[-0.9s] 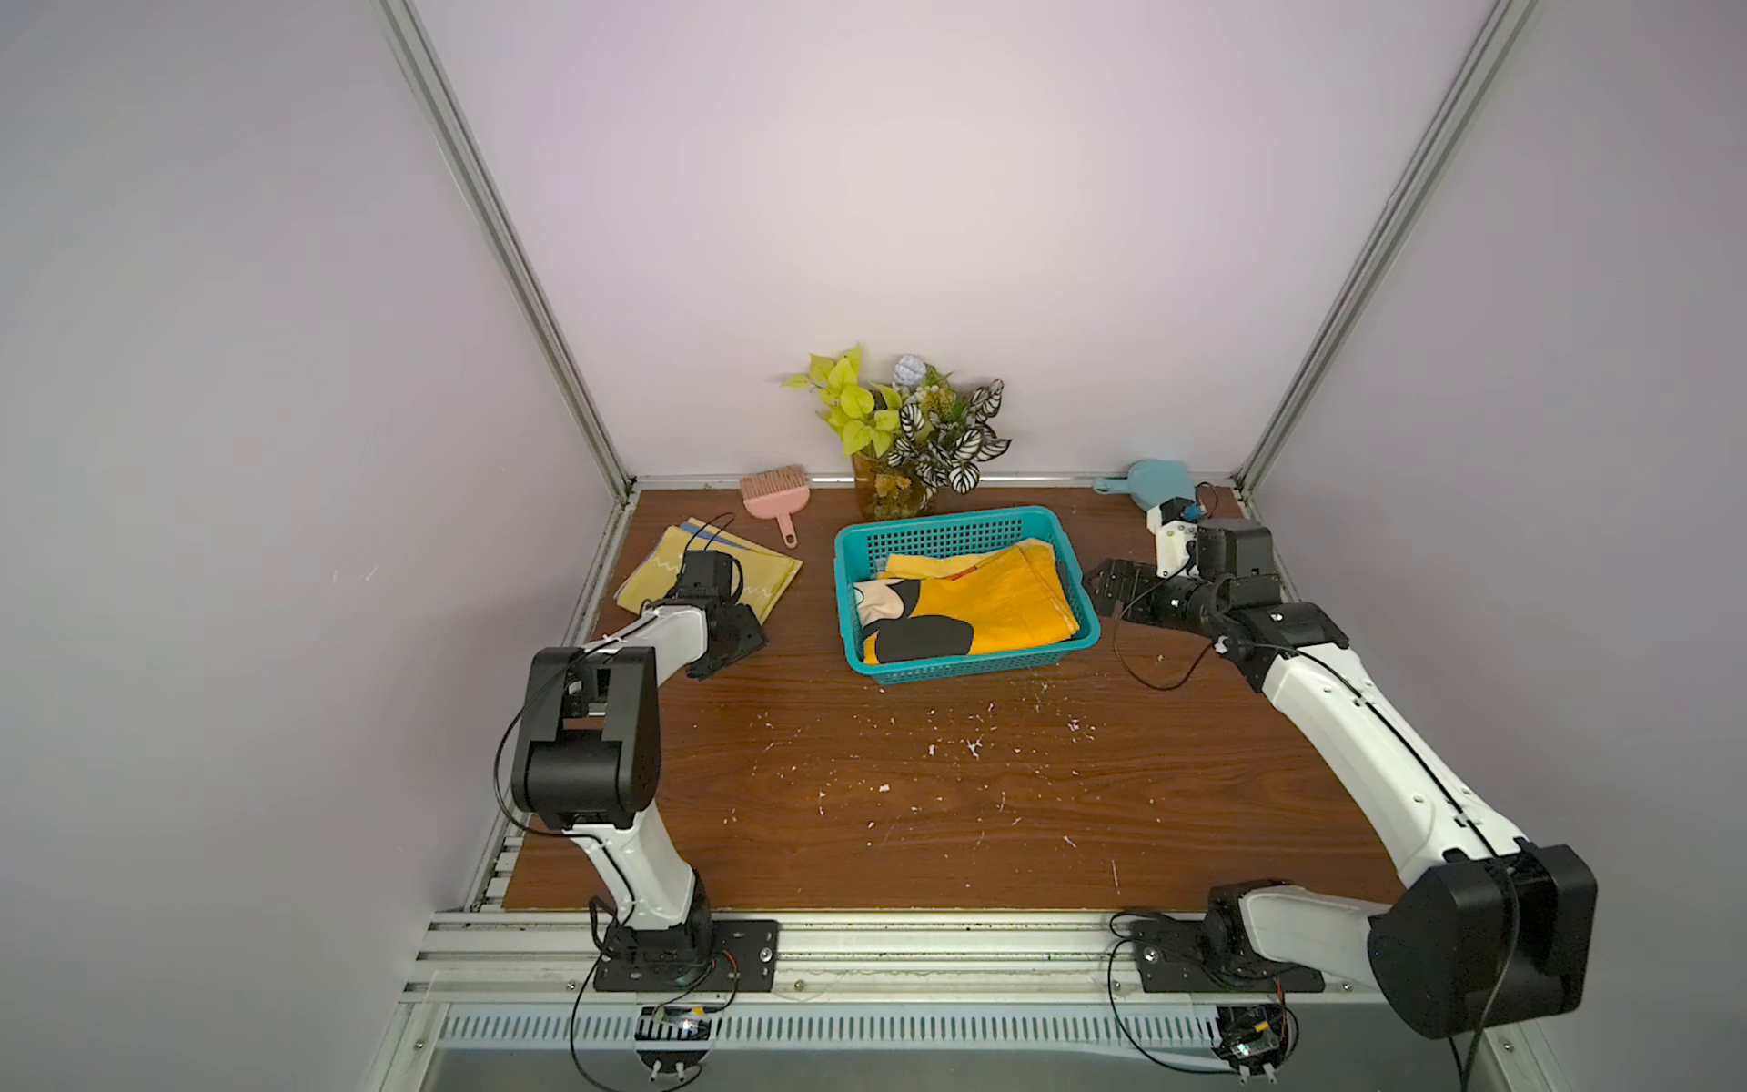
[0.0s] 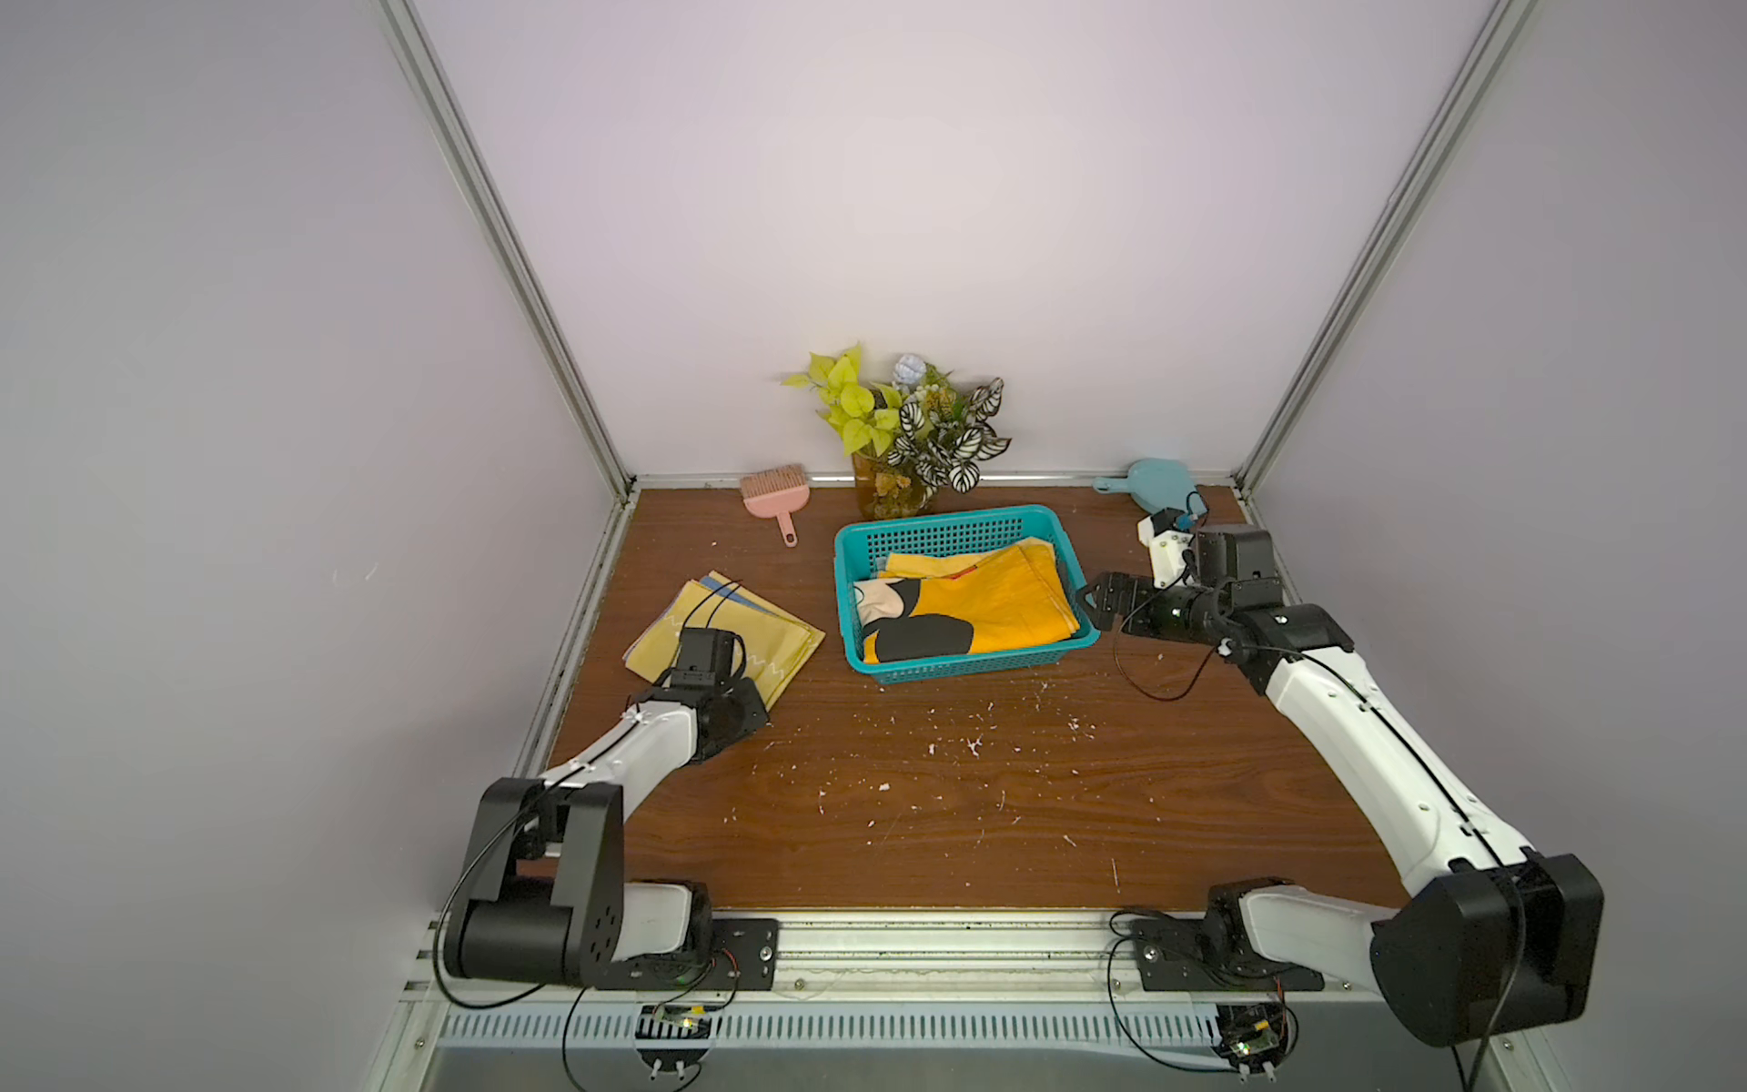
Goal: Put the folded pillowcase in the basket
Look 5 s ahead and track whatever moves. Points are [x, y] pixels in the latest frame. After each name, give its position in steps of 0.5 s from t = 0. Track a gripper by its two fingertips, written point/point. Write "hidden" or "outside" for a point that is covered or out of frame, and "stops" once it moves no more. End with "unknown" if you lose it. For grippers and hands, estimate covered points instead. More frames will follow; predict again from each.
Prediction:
folded pale yellow pillowcase: [723, 644] [813, 740] [893, 763] [898, 764] [898, 764] [900, 765] [913, 769] [939, 755] [971, 657] [967, 593] [965, 588]
robot's left gripper: [747, 720]/[750, 719] [844, 825]/[850, 823] [986, 794]/[1010, 794] [932, 787]/[988, 791] [793, 771]/[856, 756] [814, 760]/[871, 747] [847, 762]/[849, 761] [909, 747]/[911, 747] [971, 646]/[973, 647] [916, 591]/[918, 591] [904, 568]/[906, 568]
robot's right gripper: [1077, 595]/[1132, 603] [1077, 598]/[1131, 604] [1072, 610]/[1120, 617] [1065, 710]/[1108, 719] [1002, 771]/[1049, 772] [953, 763]/[1001, 756] [961, 771]/[961, 771] [962, 740]/[964, 740] [975, 630]/[977, 629] [1008, 578]/[1009, 578] [1010, 563]/[1012, 563]

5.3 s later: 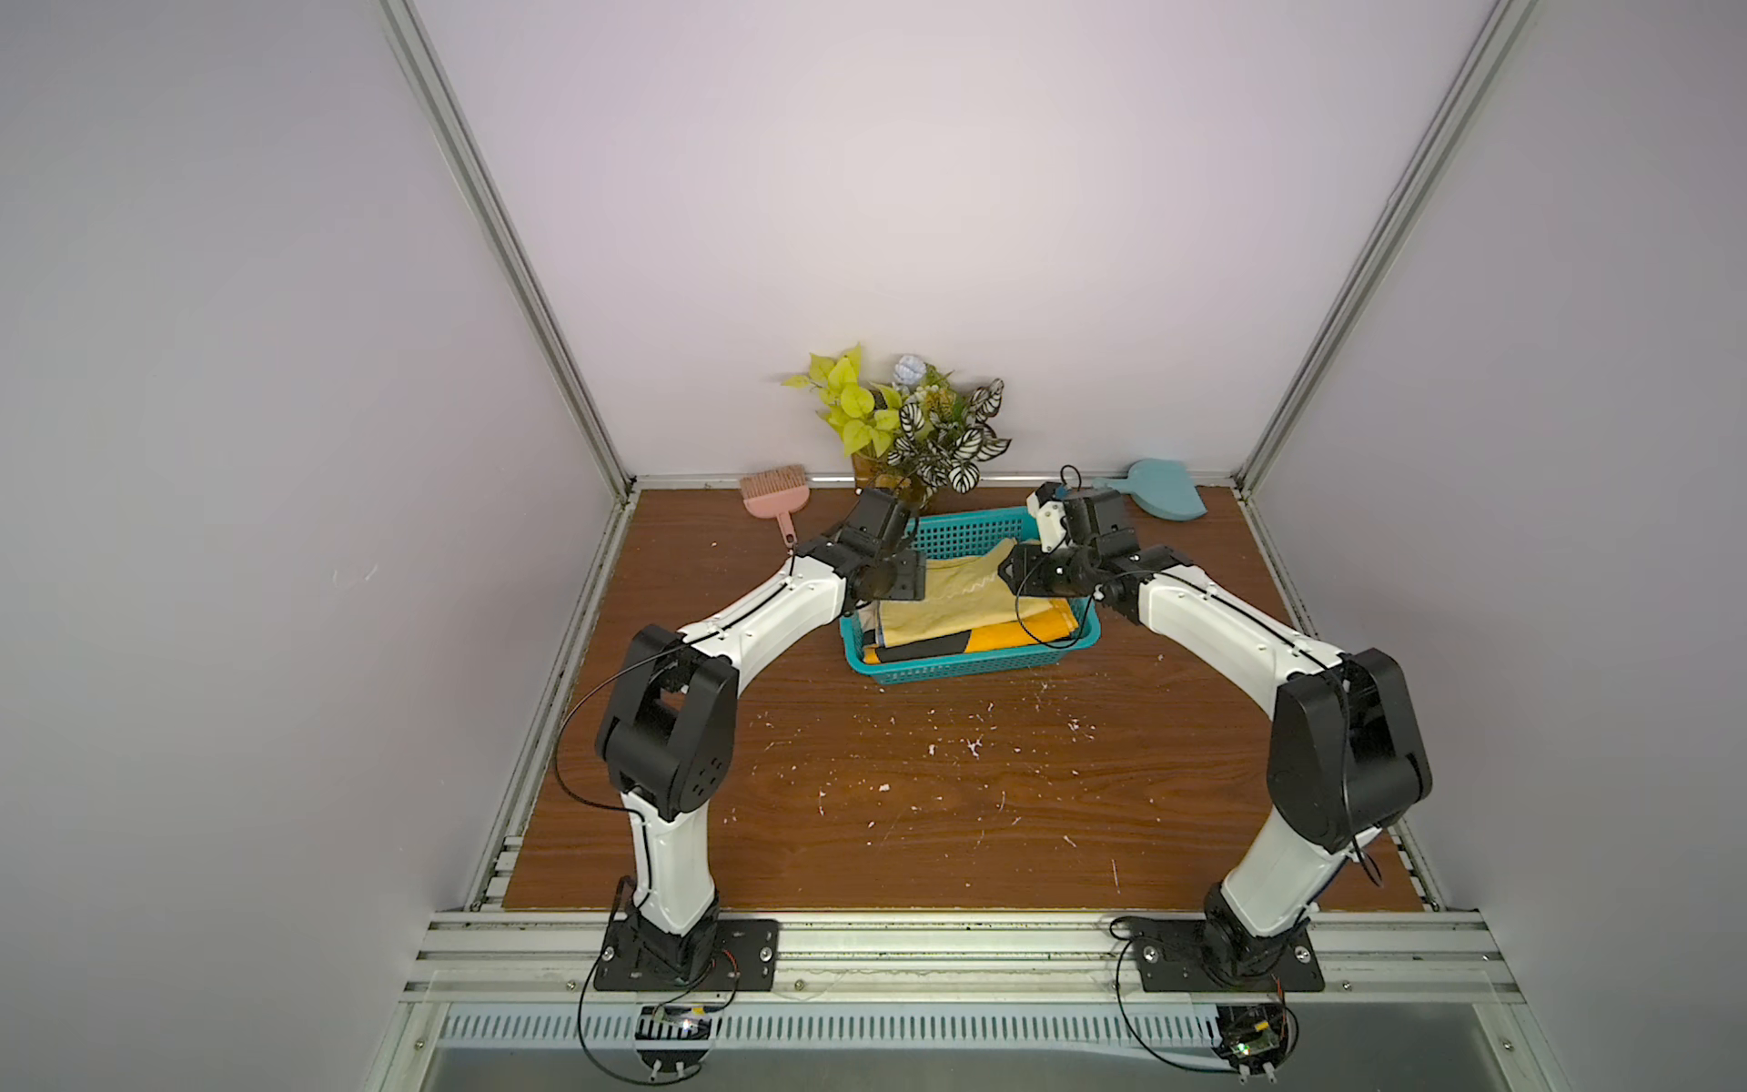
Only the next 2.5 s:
robot's left gripper: [866, 572]/[917, 574] [772, 542]/[842, 532] [678, 643]/[747, 637] [679, 636]/[748, 629] [666, 637]/[735, 625] [664, 637]/[733, 624]
robot's right gripper: [1000, 568]/[1025, 569] [1075, 527]/[1140, 528] [1152, 596]/[1219, 612] [1151, 634]/[1217, 644] stops

